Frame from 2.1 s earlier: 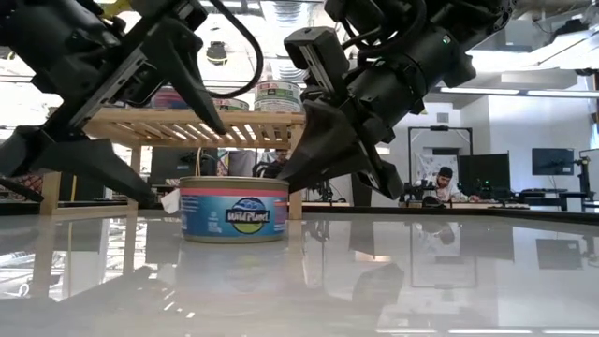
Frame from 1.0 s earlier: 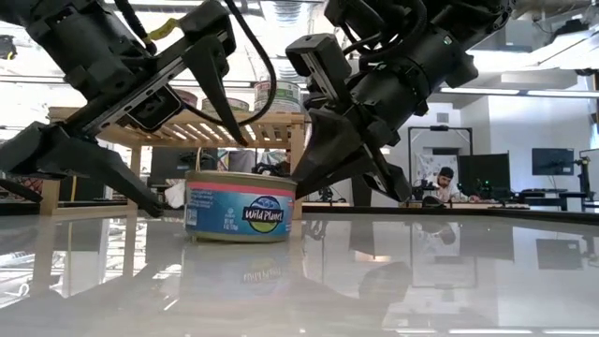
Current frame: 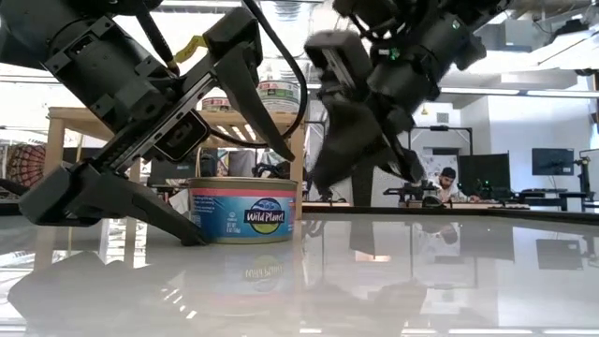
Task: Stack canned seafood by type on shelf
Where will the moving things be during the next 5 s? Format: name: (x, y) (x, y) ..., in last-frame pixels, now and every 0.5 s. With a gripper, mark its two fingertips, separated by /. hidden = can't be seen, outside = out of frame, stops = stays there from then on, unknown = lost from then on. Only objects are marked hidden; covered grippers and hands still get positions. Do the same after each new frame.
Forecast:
blue Wild Planet can: (242, 211) (242, 211) (243, 211) (242, 210) (241, 210) (253, 197) (278, 188) (304, 186) (305, 186) (306, 186) (290, 183)
robot's left gripper: (201, 262)/(282, 180) (198, 263)/(280, 179) (191, 263)/(271, 184) (155, 214)/(225, 152) (168, 205)/(238, 136) (171, 203)/(241, 133) (205, 186)/(271, 111) (209, 183)/(273, 108) (208, 184)/(273, 108) (144, 171)/(206, 114) (77, 126)/(127, 64)
robot's right gripper: (316, 183)/(322, 190) (284, 168)/(304, 194) (281, 165)/(299, 189) (279, 155)/(296, 180) (276, 189)/(294, 210) (284, 198)/(288, 202) (304, 215)/(305, 217) (299, 181)/(301, 184) (331, 181)/(332, 182) (344, 146)/(345, 147) (304, 104)/(305, 105)

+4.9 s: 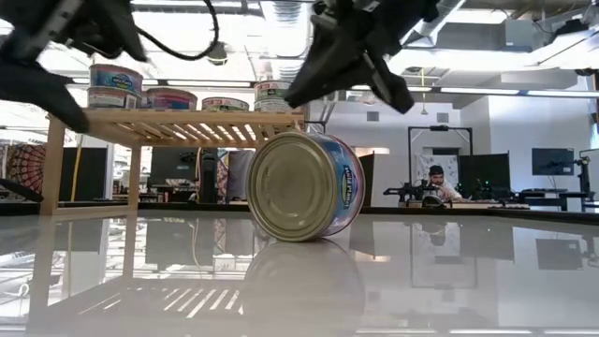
blue Wild Planet can: (306, 186) (228, 170) (39, 225) (39, 225) (39, 225) (65, 221) (153, 216) (296, 210) (326, 210) stops
robot's left gripper: (93, 126)/(145, 64) (48, 128)/(93, 64) (2, 117)/(37, 39) (7, 116)/(31, 36) outside/(10, 32) outside outside (19, 121)/(60, 48) (84, 130)/(128, 72) (204, 125)/(245, 68) (267, 210)/(316, 148)
robot's right gripper: (292, 100)/(293, 101) (249, 110)/(250, 112) (218, 45)/(219, 46) (216, 35)/(217, 37) (32, 9)/(36, 13) (12, 135)/(16, 138) (216, 194)/(217, 194) (295, 188)/(296, 188) (393, 77)/(393, 77) (424, 123)/(427, 129) (395, 134)/(403, 147)

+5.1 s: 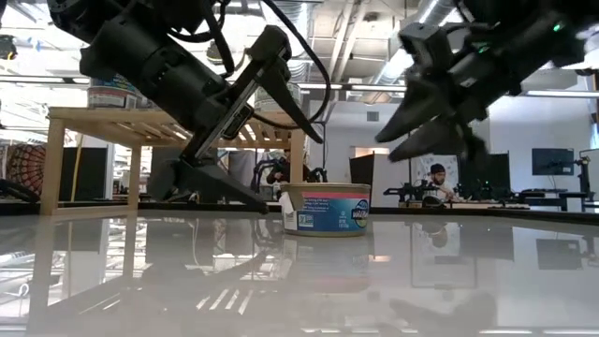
blue Wild Planet can: (326, 210) (321, 210) (317, 210) (309, 210) (323, 200) (326, 198) (325, 196) (327, 194) (329, 193) stops
robot's left gripper: (270, 208)/(319, 146) (264, 213)/(315, 153) (264, 213)/(315, 152) (265, 212)/(316, 151) (263, 214)/(315, 152) (267, 208)/(322, 140) (272, 218)/(328, 153) (271, 229)/(328, 163) (282, 226)/(335, 160) (288, 218)/(325, 174) (289, 216)/(322, 177)
robot's right gripper: (383, 142)/(393, 158) (355, 178)/(370, 206) (350, 182)/(363, 202) (342, 193)/(353, 207) (345, 198)/(349, 203) (345, 197)/(347, 200) stops

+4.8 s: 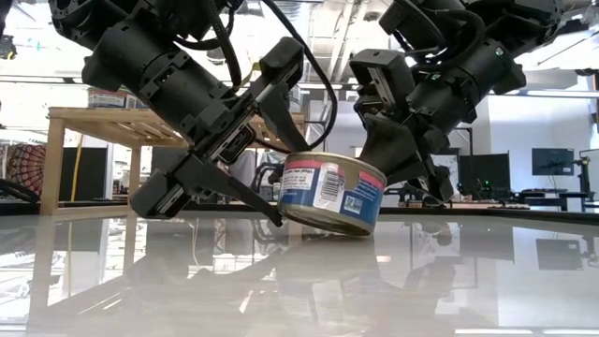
robot's left gripper: (291, 215)/(321, 178) (289, 217)/(322, 177) (289, 217)/(322, 178) (291, 215)/(324, 174) (285, 222)/(320, 180) (289, 217)/(323, 177) (285, 222)/(329, 169) (294, 213)/(337, 155) (297, 211)/(338, 154) (300, 205)/(327, 171) (301, 203)/(327, 169)
robot's right gripper: (348, 195)/(350, 198) (352, 181)/(358, 190) (382, 192)/(395, 207) (391, 205)/(398, 212) (377, 193)/(378, 195) (377, 193)/(378, 194) (374, 190)/(375, 192) (373, 189)/(374, 190) (374, 186)/(375, 187) (373, 185)/(374, 187) (390, 173)/(394, 179)

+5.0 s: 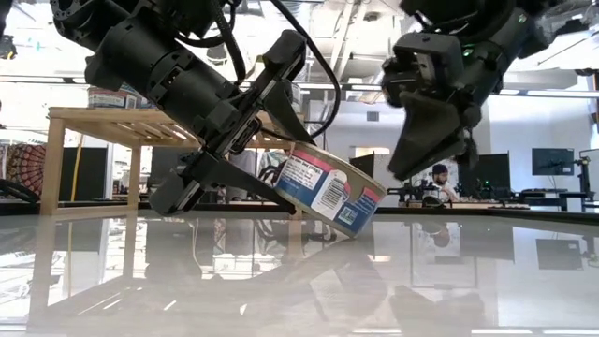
blue Wild Planet can: (330, 189) (278, 98) (228, 49) (197, 39) (192, 42) (192, 51) (189, 61) (185, 68) (182, 71) (176, 74) (175, 75)
robot's left gripper: (301, 203)/(327, 169) (264, 110)/(279, 80) (221, 49)/(230, 23) (182, 46)/(191, 23) (174, 38)/(181, 15) (177, 53)/(182, 32) (176, 65)/(181, 45) (177, 73)/(182, 53) (176, 77)/(180, 56) (169, 81)/(173, 58) (168, 84)/(173, 54)
robot's right gripper: (390, 173)/(394, 179) (420, 164)/(426, 167) (420, 174)/(425, 176) (390, 165)/(393, 169) (389, 158)/(389, 162) (389, 157)/(389, 162) (385, 155)/(385, 159) (386, 155)/(385, 159) (387, 153)/(387, 157) (390, 153)/(390, 158) (399, 116)/(399, 122)

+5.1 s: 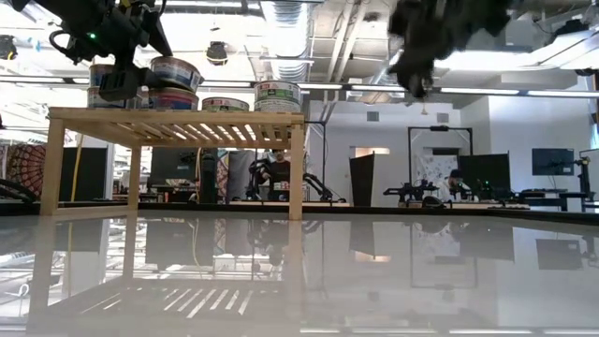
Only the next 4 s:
robot's left gripper: (168, 84)/(173, 54) (169, 83)/(173, 54) (173, 86)/(178, 57) (175, 82)/(179, 54) (174, 82)/(180, 54) (184, 73)/(189, 44) (191, 69)/(195, 40) (191, 48)/(203, 12) (191, 34)/outside
robot's right gripper: (390, 80)/(389, 85) (279, 6)/(279, 7) (181, 28)/(181, 28) (173, 47)/(174, 47) (182, 62)/(183, 62) (182, 61)/(183, 61) (183, 62)/(183, 62) (263, 69)/(264, 70) (398, 84)/(398, 86)

